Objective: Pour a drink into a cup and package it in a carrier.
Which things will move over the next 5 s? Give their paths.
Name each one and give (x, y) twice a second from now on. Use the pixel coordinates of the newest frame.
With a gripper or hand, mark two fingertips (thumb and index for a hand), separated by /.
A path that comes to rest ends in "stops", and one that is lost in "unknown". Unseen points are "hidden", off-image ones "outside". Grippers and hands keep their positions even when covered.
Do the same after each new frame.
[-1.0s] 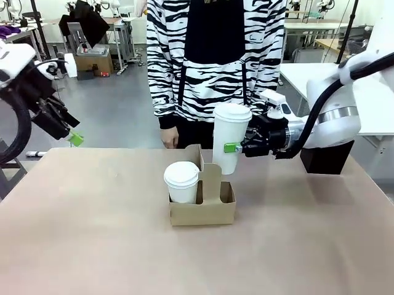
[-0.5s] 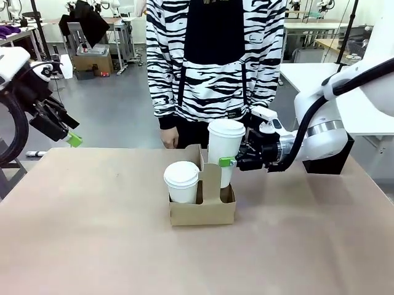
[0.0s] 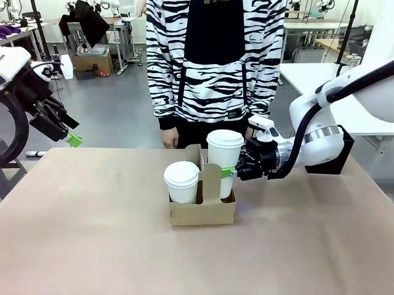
white lidded paper cup: (223, 163) (222, 175) (223, 182) (224, 187) (224, 187) (224, 187) (224, 187) (224, 187) (224, 187) (225, 173) (239, 136)
white lidded paper cup: (183, 189) (183, 189) (185, 188) (187, 188) (187, 188) (187, 188) (187, 188) (187, 188) (187, 188) (189, 172) (212, 134)
brown cardboard cup carrier: (202, 194) (202, 194) (204, 194) (206, 194) (206, 194) (206, 194) (206, 194) (206, 194) (206, 194) (204, 180) (221, 144)
hand on the left: (175, 147)/(172, 150) (176, 147)/(172, 150) (176, 147)/(172, 150) (176, 147)/(172, 150) (175, 147)/(171, 150) (174, 147)/(171, 150) (178, 144)/(174, 148) (190, 137)/(183, 143) (202, 129)/(191, 137) (213, 128)/(204, 136) (237, 109)/(231, 113)
hand on the right: (246, 145)/(249, 149) (246, 145)/(249, 149) (245, 146)/(249, 149) (246, 146)/(249, 149) (246, 146)/(249, 149) (245, 146)/(249, 149) (244, 145)/(247, 148) (243, 142)/(244, 146) (241, 139)/(240, 143) (235, 127)/(233, 130) (229, 115)/(227, 119)
robot's right gripper: (208, 161)/(220, 173) (208, 175)/(221, 185) (209, 181)/(226, 195) (214, 174)/(231, 191) (236, 162)/(250, 179) (290, 135)/(289, 150) (338, 149)/(323, 158) stops

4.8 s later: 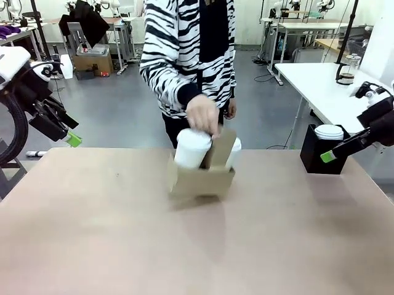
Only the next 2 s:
white lidded paper cup: (225, 159) (259, 102) hidden hidden hidden
white lidded paper cup: (191, 155) (243, 102) (278, 93) (314, 83) (350, 74)
brown cardboard cup carrier: (203, 167) (248, 109) (284, 98) (321, 88) (357, 77)
hand on the left: (219, 131)/(214, 136) (265, 77)/(258, 80) (302, 69)/(296, 73) (338, 62)/(334, 66) (375, 54)/(372, 58)

